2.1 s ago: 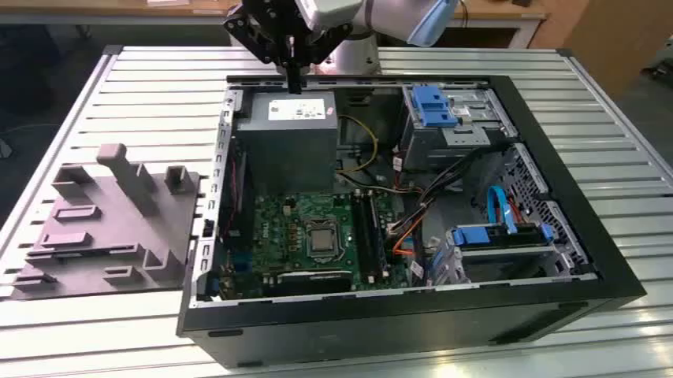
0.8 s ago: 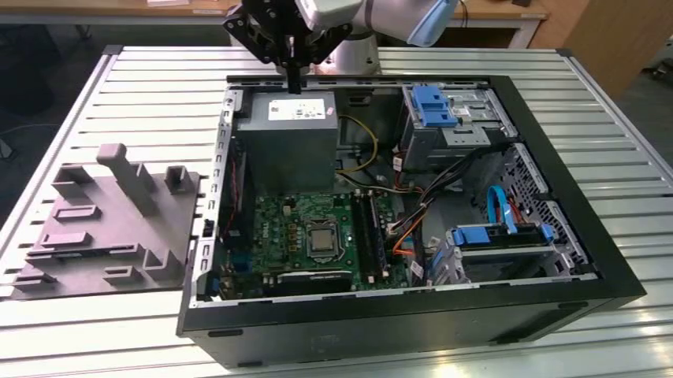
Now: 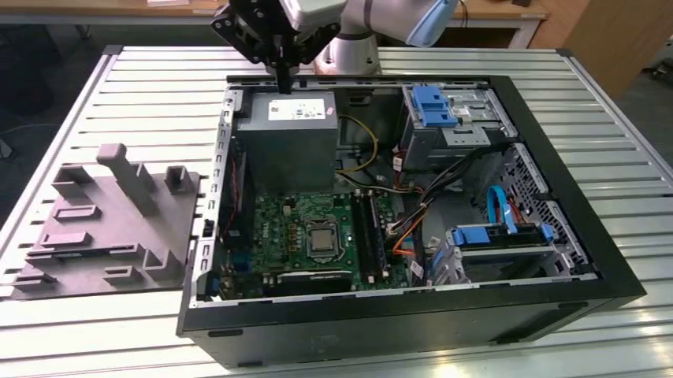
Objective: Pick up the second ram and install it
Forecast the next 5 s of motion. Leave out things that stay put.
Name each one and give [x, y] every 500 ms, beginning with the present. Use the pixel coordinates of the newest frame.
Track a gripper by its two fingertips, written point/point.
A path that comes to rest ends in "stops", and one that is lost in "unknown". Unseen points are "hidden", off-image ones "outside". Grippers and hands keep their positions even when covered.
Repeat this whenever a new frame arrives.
gripper: [287, 97]/[287, 97] [280, 98]/[280, 98] [271, 98]/[271, 98] [262, 98]/[262, 98] [254, 99]/[254, 99] [245, 99]/[244, 99] [234, 100]/[234, 100] [223, 100]/[222, 100] [211, 101]/[211, 101] [201, 102]/[201, 102] [191, 102]/[191, 102]

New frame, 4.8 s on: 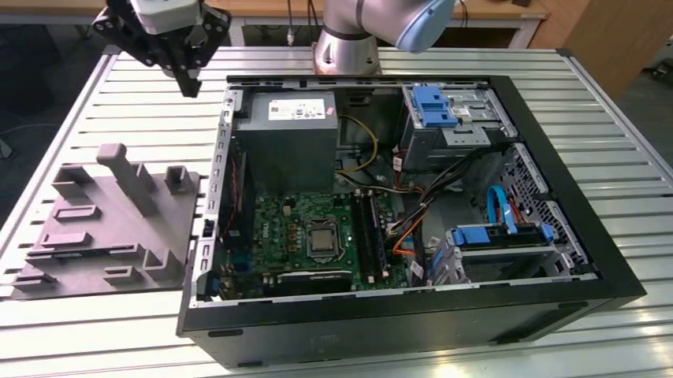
gripper: [195, 102]/[195, 102] [185, 103]/[185, 103] [174, 103]/[174, 103] [163, 104]/[163, 104] [151, 104]/[151, 104] [140, 105]/[140, 105] [127, 106]/[127, 106] [112, 106]/[112, 106] [97, 107]/[97, 107] [84, 108]/[84, 108] [71, 109]/[71, 109]

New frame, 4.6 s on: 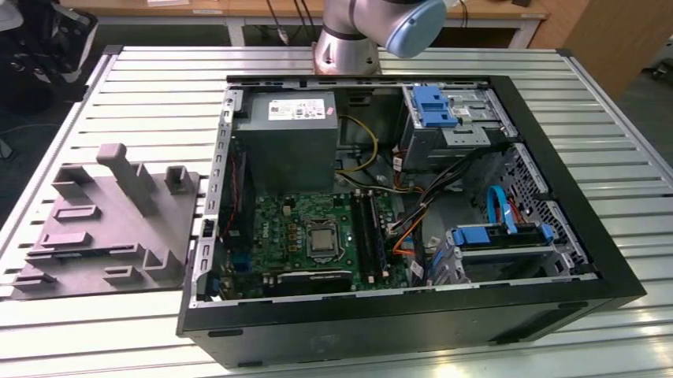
gripper: [82, 108]/[82, 108] [69, 109]/[69, 109] [57, 110]/[57, 110] [46, 111]/[46, 111] [39, 112]/[38, 112] [38, 113]/[38, 113] [36, 118]/[36, 118] [34, 128]/[34, 128] [32, 138]/[32, 138] [32, 150]/[31, 150] [32, 159]/[32, 159]

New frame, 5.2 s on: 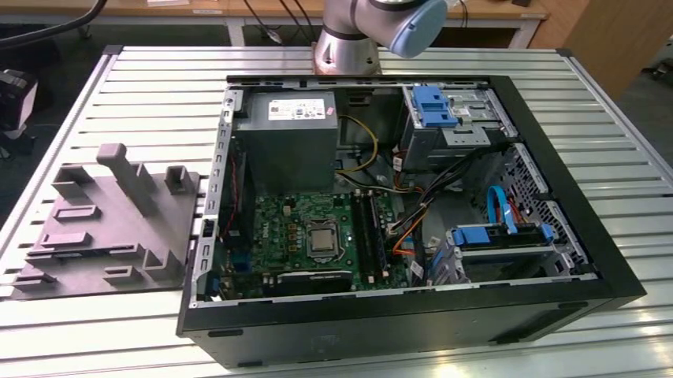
gripper: [32, 163]/[32, 163] [32, 173]/[32, 173] [33, 182]/[33, 182] [36, 190]/[36, 190] [38, 197]/[38, 197] [40, 203]/[40, 203] [42, 209]/[42, 209] [43, 214]/[43, 214] stops

